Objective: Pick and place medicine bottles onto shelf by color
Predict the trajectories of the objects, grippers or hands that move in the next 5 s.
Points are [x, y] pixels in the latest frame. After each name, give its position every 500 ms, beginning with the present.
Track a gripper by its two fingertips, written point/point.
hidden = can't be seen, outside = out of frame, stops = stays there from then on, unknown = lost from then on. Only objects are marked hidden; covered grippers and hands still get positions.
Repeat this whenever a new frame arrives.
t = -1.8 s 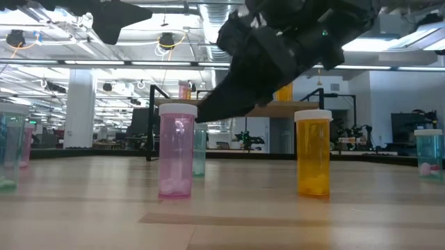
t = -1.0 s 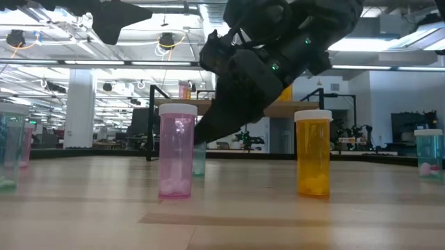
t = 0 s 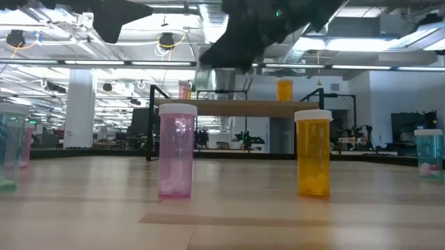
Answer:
teal pill bottle: [203, 84] [210, 65] [215, 54] [206, 76] [205, 94] [208, 96] [210, 97] stops
robot's right gripper: [200, 62]/[201, 68] [218, 36]/[219, 42] [212, 32]/[214, 38] [199, 68]/[202, 72] [202, 87]/[206, 90] [206, 92]/[209, 94] [208, 94]/[211, 96] [206, 93]/[213, 98] [209, 97]/[216, 102] [215, 78]/[222, 84] [231, 10]/[233, 21]

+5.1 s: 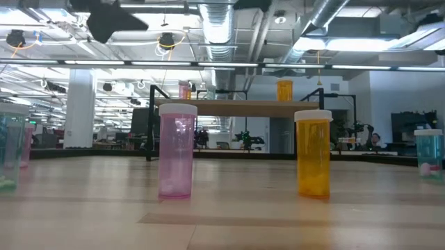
pink pill bottle: [23, 146] [23, 146] [23, 146] [23, 146] [23, 146] [23, 146] [23, 146] [23, 145] [24, 143] [25, 142] [58, 113]
robot's left gripper: [147, 27]/[143, 3] [117, 64]/[115, 47] [78, 85]/[79, 74] [50, 102]/[51, 96] [26, 114]/[22, 111] [21, 129]/[20, 127] [25, 129]/[25, 127] [22, 129]/[22, 127] [22, 129]/[21, 127] [21, 128]/[21, 127] [42, 105]/[42, 102]
robot's right gripper: outside/[234, 10] outside/[250, 14] outside/[257, 4] outside outside outside outside/[250, 8] stops

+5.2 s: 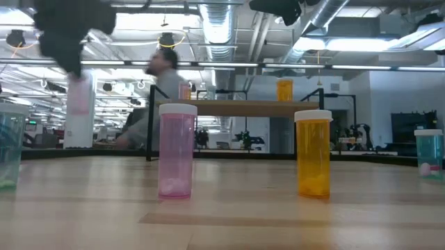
pink pill bottle: [79, 94] [113, 85] [147, 76] [175, 71] [179, 82] [177, 85] [175, 88] stops
robot's left gripper: [79, 81]/[80, 77] [121, 45]/[123, 39] [151, 37]/[153, 33] [173, 66]/[175, 64] [177, 75]/[180, 73] [175, 75]/[177, 73] [173, 78]/[175, 76] [174, 78]/[177, 76] [175, 79]/[179, 76] [174, 77]/[178, 74] [170, 62]/[174, 59]
robot's right gripper: outside/[250, 8] outside/[250, 10] outside/[250, 12] outside/[252, 16] stops

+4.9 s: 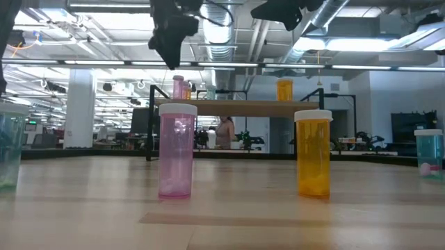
teal pill bottle: [430, 155] [430, 155] [430, 155] [430, 155] [430, 155] [430, 155] [430, 155] [430, 155] [430, 155] [426, 151] [418, 142]
robot's left gripper: [172, 69]/[176, 67] [173, 17]/[175, 10] outside [140, 12]/outside stops
robot's right gripper: outside/[252, 17] outside/[252, 17] outside/[252, 14] outside/[259, 1] [303, 24]/[283, 50] [395, 90]/[376, 99] [420, 104]/[403, 112] [438, 127]/[418, 132] [438, 134]/[418, 138] [433, 135]/[422, 137] [428, 130]/[418, 133]

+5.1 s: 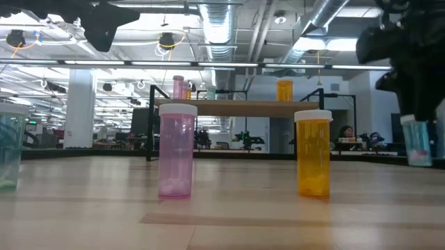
teal pill bottle: [416, 140] [362, 97] [308, 67] [266, 53] [255, 67] [263, 88] [266, 93] [265, 92] [264, 90] [264, 92] [263, 96]
robot's right gripper: [422, 122]/[412, 126] [367, 79]/[360, 87] [318, 52]/[313, 60] [267, 38]/[267, 44] [256, 58]/[258, 61] [264, 81]/[266, 83] [266, 86]/[269, 87] [264, 84]/[266, 86] [264, 82]/[266, 84] [264, 80]/[267, 82] [261, 91]/[263, 93]

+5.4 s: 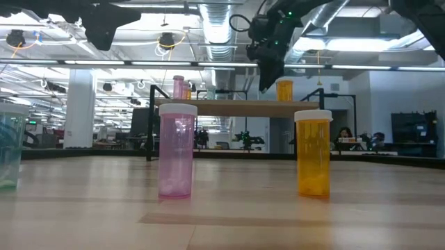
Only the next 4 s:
robot's right gripper: [261, 91]/[264, 93] [262, 87]/[266, 90] [263, 52]/[266, 57] outside/[262, 9] [280, 5]/[274, 18] outside outside outside/[283, 8] outside/[291, 19]

